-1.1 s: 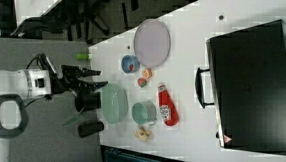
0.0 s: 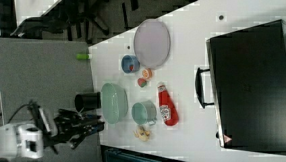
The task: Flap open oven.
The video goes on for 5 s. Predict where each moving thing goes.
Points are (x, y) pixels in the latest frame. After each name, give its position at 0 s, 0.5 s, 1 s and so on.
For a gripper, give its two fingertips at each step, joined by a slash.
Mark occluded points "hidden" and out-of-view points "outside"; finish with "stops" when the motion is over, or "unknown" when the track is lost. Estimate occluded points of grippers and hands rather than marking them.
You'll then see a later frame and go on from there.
oven door with black handle: (213, 90) (213, 90) (213, 90) (213, 90) (213, 90) (213, 90) (213, 90) (212, 89) (207, 88) (204, 87) (202, 86)
black two-finger gripper: (101, 117)/(105, 124) (123, 111)/(126, 117) (145, 105)/(148, 109) (169, 98)/(173, 101) (195, 89)/(199, 91) (202, 90)/(206, 91) (208, 91)/(212, 91) (208, 90)/(209, 89) (199, 88)/(201, 88) (194, 91)/(196, 90) (191, 93)/(193, 92)

